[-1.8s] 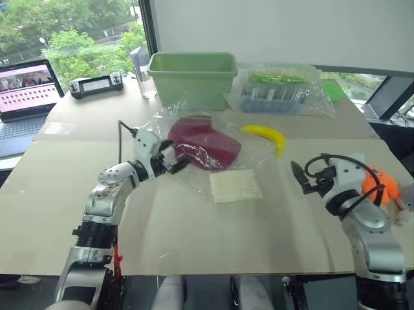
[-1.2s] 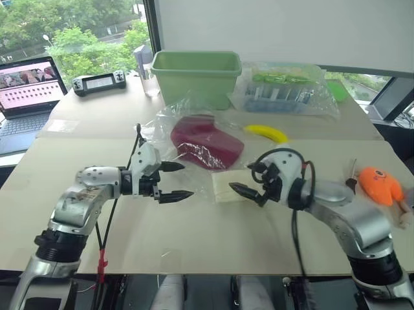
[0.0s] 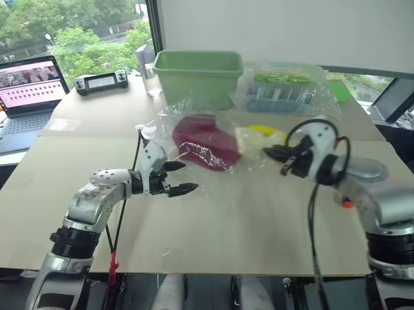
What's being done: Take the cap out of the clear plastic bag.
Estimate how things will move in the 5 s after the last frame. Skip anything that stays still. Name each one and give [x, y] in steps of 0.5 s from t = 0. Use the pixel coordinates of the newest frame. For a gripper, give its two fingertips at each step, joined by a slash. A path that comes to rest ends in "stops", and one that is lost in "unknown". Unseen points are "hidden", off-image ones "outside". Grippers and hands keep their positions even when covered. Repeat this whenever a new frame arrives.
red baseball cap: [206, 143] [205, 143] [204, 143] [202, 143] [199, 143] [198, 143] [201, 144] [210, 140] [221, 143] [212, 156] [215, 163]
clear plastic bag: [206, 147] [206, 149] [204, 149] [203, 149] [200, 149] [199, 149] [203, 148] [218, 144] [228, 153] [213, 169] [217, 174]
beige flat packet: [259, 146] [344, 162] [351, 166] [353, 165] [353, 163] [351, 162] [351, 162] [351, 162] [351, 162] [351, 162] [355, 164]
yellow banana: [272, 135] [270, 135] [268, 134] [267, 133] [264, 132] [261, 132] [263, 128] [275, 95] [271, 83] [235, 134] [252, 161]
black and orange screwdriver: [350, 187] [349, 185] [347, 184] hidden hidden hidden hidden hidden hidden [342, 179] [346, 182]
left gripper: [199, 185]/[186, 165] [207, 186]/[192, 167] [209, 185]/[193, 166] [203, 180]/[186, 162] [197, 177]/[180, 159] [200, 168]/[182, 149] [205, 160]/[187, 140] [212, 161]/[194, 140] [218, 166]/[202, 143] [217, 167]/[203, 143] [221, 172]/[207, 150]
right gripper: [263, 150]/[268, 148] [346, 164]/[350, 161] [316, 137]/[335, 127] [289, 130]/[311, 122] [269, 134]/[291, 129] [266, 140]/[278, 136] [269, 144]/[274, 139] [281, 120]/[285, 114] [278, 110]/[282, 107] [247, 158]/[251, 155] [263, 183]/[267, 180]

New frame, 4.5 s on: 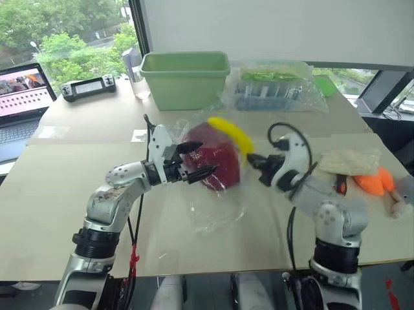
red baseball cap: [212, 156] [215, 163] [217, 163] [219, 163] [219, 163] [219, 163] [217, 163] [216, 163] [219, 163] stops
clear plastic bag: [213, 169] [217, 174] [221, 176] [224, 178] [224, 178] [224, 178] [222, 178] [222, 177] [225, 177] stops
beige flat packet: [351, 162] [355, 164] [357, 165] [360, 166] [358, 165] [356, 164] [353, 163] [353, 163] [356, 165] [360, 167] [355, 166]
yellow banana: [235, 134] [252, 161] [272, 163] [287, 163] [286, 155] [284, 149] [280, 145] [287, 148] [321, 178] [354, 208] [373, 220]
black and orange screwdriver: [342, 179] [346, 182] hidden hidden [347, 183] [346, 182] [343, 180] hidden hidden [352, 186] [355, 184]
left gripper: [217, 167]/[203, 143] [221, 172]/[207, 150] [224, 173]/[210, 151] [227, 174]/[213, 152] [228, 176]/[214, 152] [228, 174]/[213, 151] [226, 176]/[211, 153] [227, 177]/[213, 154] [236, 180]/[223, 156] [245, 182]/[233, 157] [246, 182]/[234, 157]
right gripper: [247, 158]/[251, 155] [263, 183]/[267, 180] [281, 189]/[291, 176] [289, 200]/[306, 178] [281, 157]/[302, 139] [279, 154]/[293, 138] [279, 152]/[288, 141] [289, 156]/[295, 148] [323, 187]/[331, 180] [357, 219]/[367, 211] [373, 224]/[387, 209]

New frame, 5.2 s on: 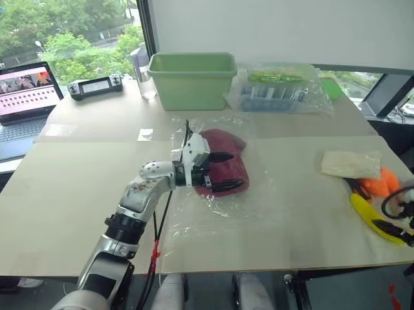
red baseball cap: [219, 163] [224, 163] [224, 163] [219, 161] [217, 161] [216, 161] [211, 157] [203, 149] [204, 142] [205, 135] [200, 136]
clear plastic bag: [224, 177] [230, 176] [228, 176] [219, 171] [218, 170] [216, 168] [208, 164] [194, 161] [197, 154] [200, 147] [182, 144]
beige flat packet: [351, 165] [359, 169] [357, 169] [353, 167] [353, 167] [353, 166] [349, 165] [343, 163] [340, 161] [337, 160] [336, 160]
yellow banana: [375, 222] [383, 228] [382, 227] [382, 224] [382, 224] [381, 224] [378, 223] [373, 221] [370, 219] [367, 217] [366, 216]
black and orange screwdriver: [354, 183] [360, 189] [359, 188] [355, 185] [355, 185] [355, 185] [352, 184] [347, 182] [344, 181] [341, 179] [340, 179]
left gripper: [245, 181]/[234, 156] [232, 185]/[223, 160] [234, 185]/[224, 159] [224, 189]/[218, 162] [202, 186]/[195, 159] [198, 185]/[190, 158] [192, 182]/[182, 157] [179, 179]/[166, 155] [180, 175]/[169, 153] [181, 172]/[172, 151] [175, 174]/[160, 155]
right gripper: [373, 222]/[390, 201] [279, 216]/[292, 189] [268, 231]/[275, 201] [250, 206]/[264, 180] [246, 214]/[259, 187] [246, 204]/[253, 186] [229, 191]/[231, 186] [206, 187]/[208, 183] [209, 169]/[212, 165] [212, 150]/[215, 146] [181, 147]/[183, 143]

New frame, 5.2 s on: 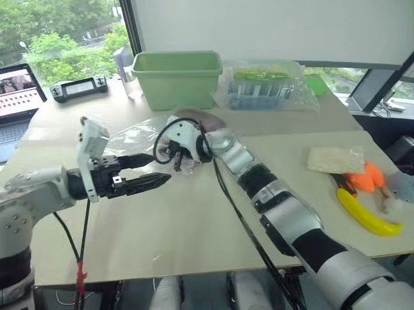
clear plastic bag: [173, 143] [179, 139] [178, 149] [178, 155] [179, 156] [180, 156] [179, 154] [177, 150] stops
left gripper: [171, 176]/[155, 158] [148, 150]/[132, 143] [147, 135]/[132, 131] [154, 134]/[139, 130] [157, 134]/[143, 129] [161, 134]/[147, 128] [151, 134]/[140, 129] [132, 131]/[125, 129] [122, 136]/[119, 133] [135, 155]/[137, 147] [148, 174]/[155, 161]
right gripper: [166, 148]/[168, 144] [186, 143]/[188, 134] [191, 158]/[194, 142] [192, 170]/[194, 151] [184, 171]/[186, 153] [177, 173]/[178, 155] [174, 161]/[175, 154] [170, 146]/[171, 142] [167, 137]/[168, 134] [168, 135]/[170, 132] [169, 133]/[171, 130]

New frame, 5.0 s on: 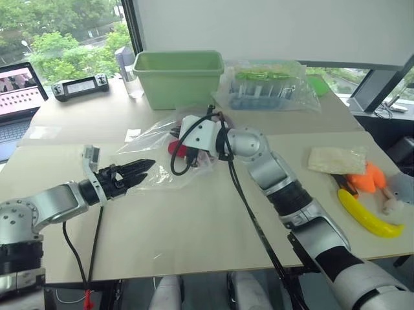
red baseball cap: [201, 134] [204, 134] [206, 135] [207, 135] [209, 136] [209, 136] [206, 137] [196, 141] [175, 151] [169, 161] [169, 170]
clear plastic bag: [178, 147] [189, 150] [197, 152] [198, 151] [200, 150] [201, 148] [198, 146] [192, 147] [183, 146] [179, 144] [175, 143]
yellow banana: [367, 218] [371, 221] stops
left gripper: [148, 174]/[155, 161] [192, 182]/[194, 175] [222, 184]/[219, 182] [207, 172]/[204, 170] [201, 160]/[194, 156] [206, 153]/[193, 145] [205, 150]/[194, 143] [193, 153]/[188, 150] [176, 166]/[172, 162] [169, 182]/[165, 178] [165, 198]/[161, 195]
right gripper: [169, 133]/[171, 130] [169, 137]/[170, 133] [168, 139]/[169, 135] [169, 138]/[171, 134] [170, 137]/[172, 133] [172, 135]/[173, 131] [178, 135]/[179, 131] [177, 143]/[178, 139] [176, 150]/[177, 146] [169, 145]/[171, 141] [161, 138]/[162, 134]

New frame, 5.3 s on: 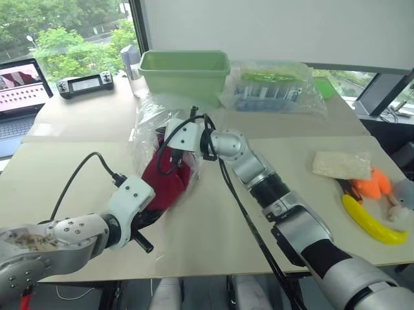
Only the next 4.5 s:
red baseball cap: [168, 176] [173, 199] hidden [49, 98] [76, 137] [73, 151] [74, 151] [76, 148] stops
clear plastic bag: [173, 142] [201, 144] [198, 150] [199, 153] [199, 156] [194, 158] [189, 162] [189, 162] [202, 158] [210, 156]
beige flat packet: [342, 165] [338, 163] [335, 163] [332, 162] [331, 162] [326, 160] [327, 161] stops
yellow banana: [371, 224] [368, 221] [365, 221] [362, 219] [361, 219] [357, 216] [358, 218] stops
black and orange screwdriver: [345, 185] [342, 183] [339, 182] [336, 181] [335, 181] [331, 179] [332, 180] [332, 181] [334, 181] hidden
left gripper: [163, 208]/[159, 205] [172, 242]/[169, 239] outside [76, 112]/[71, 110] [98, 165]/[95, 162] [104, 232]/[79, 225] [92, 160]/[55, 154] [114, 142]/[81, 139] [131, 143]/[99, 140] [128, 156]/[96, 153]
right gripper: [156, 133]/[157, 129] [166, 132]/[168, 128] [172, 134]/[174, 131] [173, 137]/[174, 134] [172, 137]/[173, 133] [168, 140]/[170, 136] [161, 148]/[163, 144] [169, 162]/[171, 158] [176, 192]/[187, 165] [232, 199]/[242, 178]

